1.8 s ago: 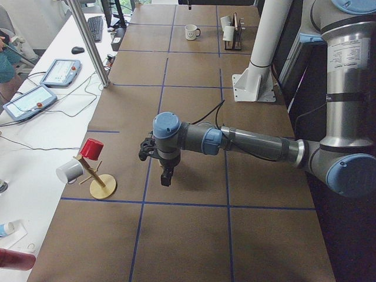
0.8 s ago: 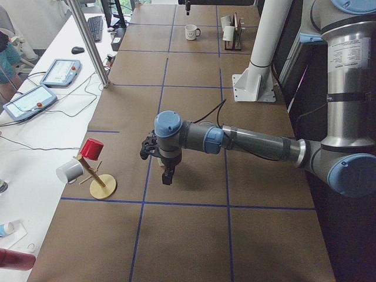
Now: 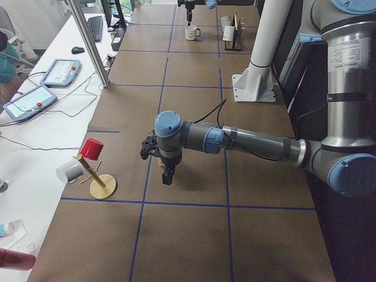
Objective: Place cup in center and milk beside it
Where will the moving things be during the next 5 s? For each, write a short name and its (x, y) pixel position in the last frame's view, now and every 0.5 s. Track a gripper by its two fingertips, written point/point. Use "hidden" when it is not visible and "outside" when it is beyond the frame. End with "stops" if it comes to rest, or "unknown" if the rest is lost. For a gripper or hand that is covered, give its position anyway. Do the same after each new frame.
white mug: (192, 32) (192, 32) (191, 32) (188, 32) (184, 45) (180, 58) (177, 72) (176, 76) stops
left gripper: (167, 184)/(170, 176) (167, 184)/(170, 175) (167, 184)/(170, 175) (167, 183)/(170, 175) (166, 183)/(169, 174) (166, 183)/(169, 174) (166, 183)/(169, 174) (166, 183)/(169, 174) (162, 179)/(165, 171) (156, 175)/(160, 166) (151, 170)/(156, 162)
right gripper: (189, 26)/(189, 24) (190, 28)/(190, 27) (189, 30)/(189, 28) (186, 29)/(186, 28) (183, 42)/(183, 40) (180, 55)/(179, 53) (177, 68)/(176, 66) (176, 73)/(176, 70) (172, 61)/(172, 59) (168, 45)/(168, 43) (163, 30)/(163, 27)

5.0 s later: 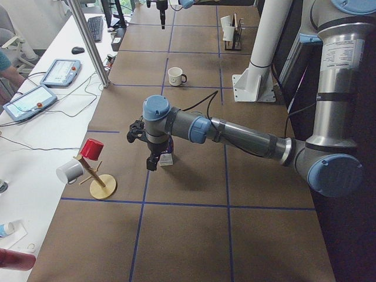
blue and white milk carton: (164, 149) (164, 149) (164, 149) (164, 149) (164, 149) (163, 147) (163, 121) (162, 94) (165, 86) (170, 83) (174, 81)
left gripper: (151, 170)/(156, 162) (153, 159)/(157, 151) (155, 147)/(158, 139) (158, 144)/(160, 137) (162, 144)/(163, 137) (162, 142)/(163, 136) (162, 115)/(162, 110) (161, 89)/(162, 84) (164, 80)/(164, 75) (167, 76)/(168, 72) (171, 72)/(172, 69)
right gripper: (163, 29)/(163, 27) (173, 19)/(173, 17) (183, 9)/(183, 7) (185, 7)/(185, 5) stops

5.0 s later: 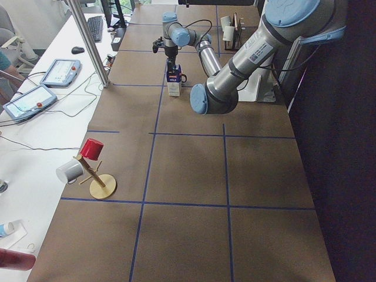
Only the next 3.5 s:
left gripper: (171, 72)/(172, 69) (153, 94)/(159, 85) (144, 121)/(153, 110) (153, 161)/(160, 154) (161, 196)/(166, 193) (163, 198)/(167, 195) (164, 200)/(168, 197) (166, 202)/(169, 199)

